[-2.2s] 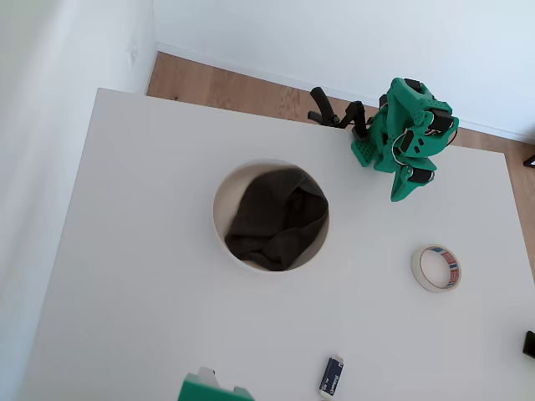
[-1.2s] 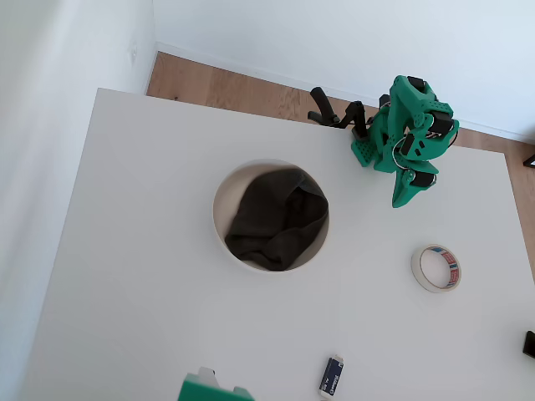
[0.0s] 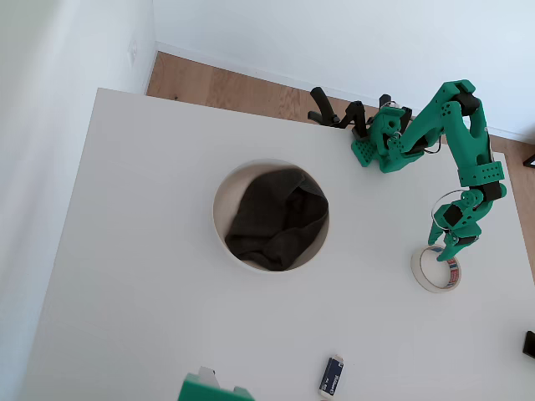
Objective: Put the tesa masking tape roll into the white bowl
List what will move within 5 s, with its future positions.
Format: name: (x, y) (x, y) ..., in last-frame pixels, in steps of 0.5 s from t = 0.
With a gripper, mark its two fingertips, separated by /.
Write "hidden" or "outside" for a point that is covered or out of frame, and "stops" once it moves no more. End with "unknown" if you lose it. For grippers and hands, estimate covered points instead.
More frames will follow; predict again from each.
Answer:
white masking tape roll: (436, 268) (436, 268) (436, 268) (436, 265) (446, 260) (463, 254) (472, 248) (453, 236) (380, 219) (287, 209) (259, 213)
gripper: (428, 247)/(435, 261) (429, 244)/(434, 257) (426, 242)/(430, 255) (427, 238)/(432, 250) (430, 236)/(431, 239) (437, 235)/(438, 238) (457, 232)/(458, 234) (443, 227)/(445, 229) (372, 219)/(372, 219) (284, 201)/(282, 200) (274, 211)/(271, 211)

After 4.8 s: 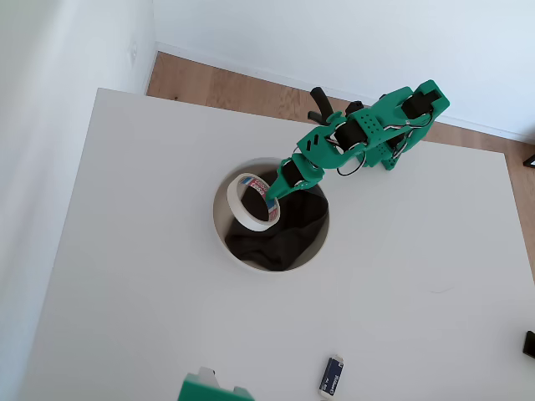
white masking tape roll: (253, 202) (267, 230) (248, 225) (244, 225) stops
gripper: (267, 200)/(265, 200) (281, 222)/(279, 223) (269, 215)/(265, 216) (265, 213)/(265, 213) (263, 210)/(263, 210) (315, 217)/(315, 217) (435, 224)/(435, 224) (449, 217)/(449, 217) (421, 221)/(421, 221) (407, 213)/(407, 213) (401, 207)/(401, 207)

